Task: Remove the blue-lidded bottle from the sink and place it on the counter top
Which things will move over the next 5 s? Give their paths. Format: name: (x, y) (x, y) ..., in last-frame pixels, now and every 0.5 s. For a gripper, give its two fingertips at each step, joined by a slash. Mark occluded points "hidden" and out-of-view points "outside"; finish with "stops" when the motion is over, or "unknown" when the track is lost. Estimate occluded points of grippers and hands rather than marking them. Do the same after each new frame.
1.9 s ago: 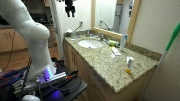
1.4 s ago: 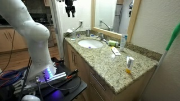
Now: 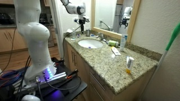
gripper: (83, 33)/(82, 31) (83, 35)/(83, 33) (85, 41)/(85, 39) (85, 41)/(85, 38) (87, 43)/(87, 40) (88, 44)/(87, 41) (89, 47)/(88, 45) stops

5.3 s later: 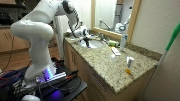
white bottle with blue lid: (91, 49) (92, 49) (93, 49) (93, 49) (93, 49) (93, 49) (94, 49) (94, 48) (92, 45) (85, 38) (81, 32)
gripper: (88, 48)/(88, 46) (88, 48)/(89, 47) (89, 47)/(89, 47) (90, 47)/(89, 46) (91, 48)/(90, 47) (92, 49)/(90, 47) (92, 50)/(90, 48) (92, 49)/(91, 48) (90, 46)/(89, 45) (83, 38)/(82, 36) (77, 30)/(77, 28)

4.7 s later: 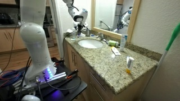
white bottle with blue lid: (82, 35) (81, 30) (83, 27) (83, 26) (84, 25) (85, 27) (84, 31) (83, 32) (83, 31) (82, 33) (83, 34)
gripper: (79, 34)/(78, 33) (77, 30)/(77, 28) (79, 28)/(79, 25) (80, 24)/(81, 21) (81, 23)/(83, 21) (82, 24)/(83, 23) (82, 27)/(84, 26) (81, 27)/(83, 27) (81, 27)/(83, 27) (81, 30)/(82, 29) (82, 31)/(84, 31)

